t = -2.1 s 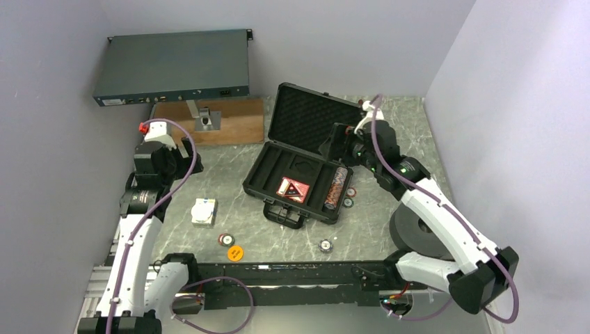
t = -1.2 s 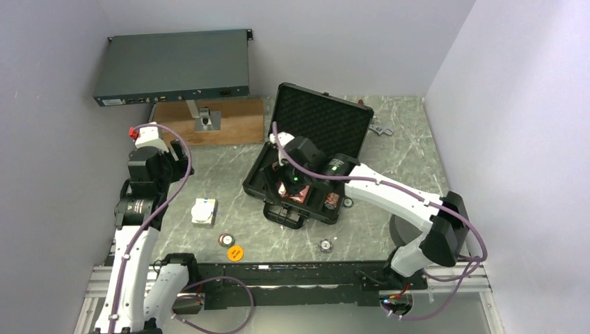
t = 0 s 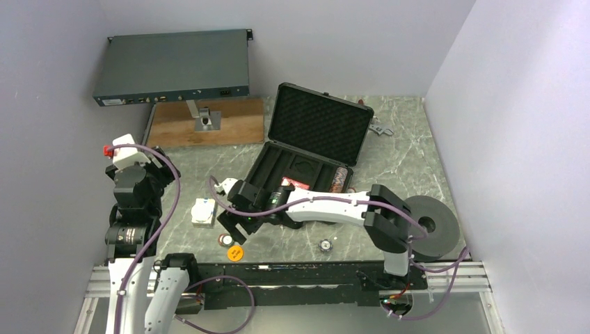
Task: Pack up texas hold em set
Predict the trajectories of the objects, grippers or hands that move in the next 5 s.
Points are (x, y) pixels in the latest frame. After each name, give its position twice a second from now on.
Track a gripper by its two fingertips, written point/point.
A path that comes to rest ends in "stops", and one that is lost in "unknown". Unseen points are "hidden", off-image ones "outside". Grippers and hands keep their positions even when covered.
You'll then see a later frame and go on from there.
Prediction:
robot's right gripper: (234, 239)/(250, 221) (226, 246)/(240, 229) (224, 247)/(237, 232) (223, 248)/(234, 235) (222, 247)/(232, 236) (224, 246)/(232, 236) (219, 243)/(228, 233) (219, 244)/(228, 233) stops

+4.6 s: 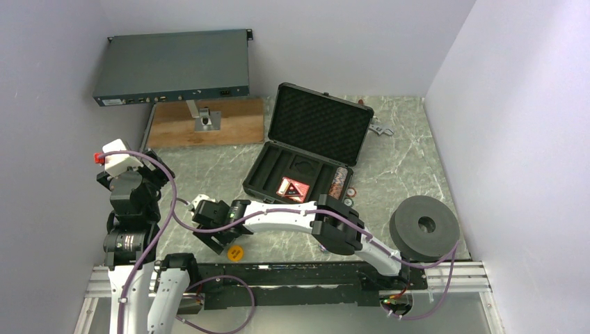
robot's right gripper: (217, 247)/(232, 229) (218, 247)/(231, 230) (218, 247)/(232, 231) (221, 244)/(230, 233) (221, 243)/(229, 234) (219, 247)/(230, 234) (222, 244)/(229, 236) (220, 245)/(228, 236) (224, 245)/(231, 236) (224, 238)/(232, 229) (229, 221)/(237, 213)

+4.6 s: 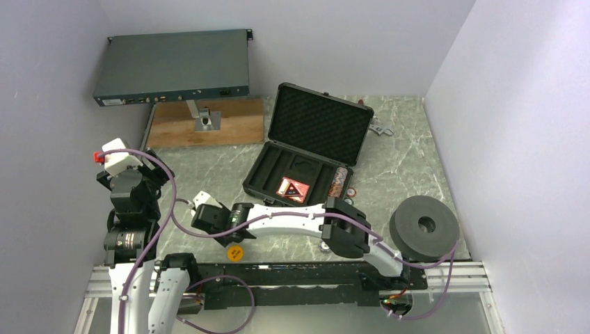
robot's right gripper: (224, 235)/(232, 226) (230, 217)/(238, 209) (241, 192)/(250, 185) (252, 158)/(261, 153) (266, 150)/(275, 146) (269, 148)/(278, 144) (268, 148)/(282, 141) (267, 150)/(283, 141) (267, 142)/(272, 140) (274, 134)/(275, 134) (276, 138)/(276, 138)

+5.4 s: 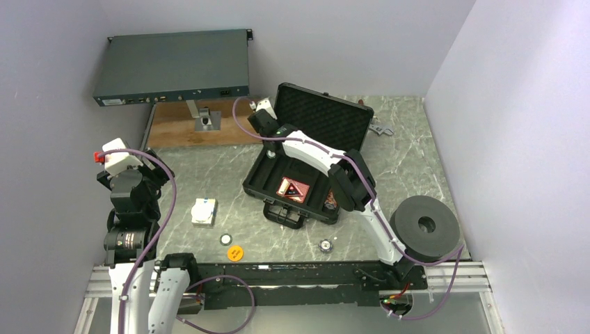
robot's left gripper: (131, 172)/(158, 158) (131, 172)/(158, 158) (133, 171)/(160, 157) (136, 171)/(164, 157) (171, 181)/(197, 171) (191, 204)/(217, 195) (185, 216)/(209, 204) (188, 219)/(210, 207) (190, 218)/(210, 207) (192, 214)/(207, 206) (188, 195)/(204, 188)
robot's right gripper: (276, 139)/(276, 139) (275, 148)/(275, 148) (277, 140)/(288, 136) (287, 151)/(304, 145) (291, 165)/(318, 155) (289, 179)/(314, 167) (286, 183)/(310, 171) stops

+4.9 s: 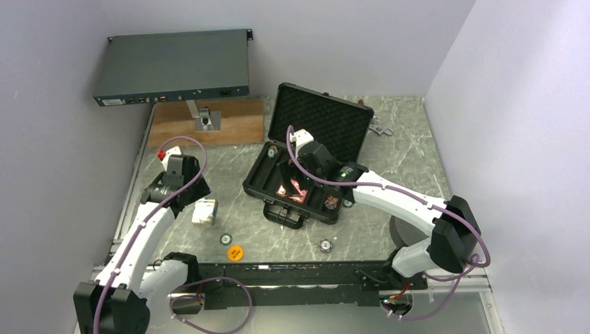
clear round dealer button: hidden hidden hidden (272, 153) hidden (295, 151) (296, 153) (299, 157) (301, 161) (307, 167) (316, 173)
robot's left gripper: (188, 197)/(204, 189) (200, 182)/(216, 177) (221, 167)/(237, 167) (248, 145)/(265, 149) (273, 139)/(289, 143) (287, 140)/(302, 144) (294, 150)/(308, 155) (294, 155)/(308, 161) (294, 155)/(308, 161) (307, 163)/(320, 170) (321, 175)/(333, 182)
robot's right gripper: (283, 184)/(307, 172) (282, 179)/(306, 168) (295, 166)/(322, 158) (314, 156)/(343, 151) (333, 148)/(364, 147) stops

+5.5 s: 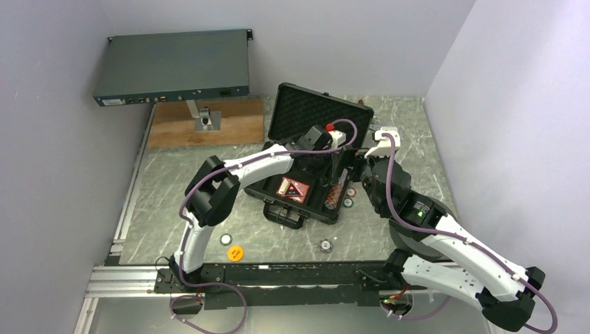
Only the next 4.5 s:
white and blue card box: hidden (205, 211) (205, 211) (205, 211) (205, 211) (205, 211) (211, 210) (218, 208) (221, 206) (222, 206)
robot's left gripper: (322, 175)/(338, 184) (322, 160)/(341, 170) (282, 167)/(303, 175) (229, 195)/(256, 197) (193, 210)/(220, 197) (184, 214)/(209, 199) (191, 213)/(211, 197) (210, 213)/(229, 198) (208, 209)/(229, 198) (209, 206)/(229, 195)
robot's right gripper: (334, 151)/(365, 150) (334, 151)/(365, 150) (332, 151)/(362, 149) (324, 153)/(354, 150) (321, 154)/(350, 152) stops

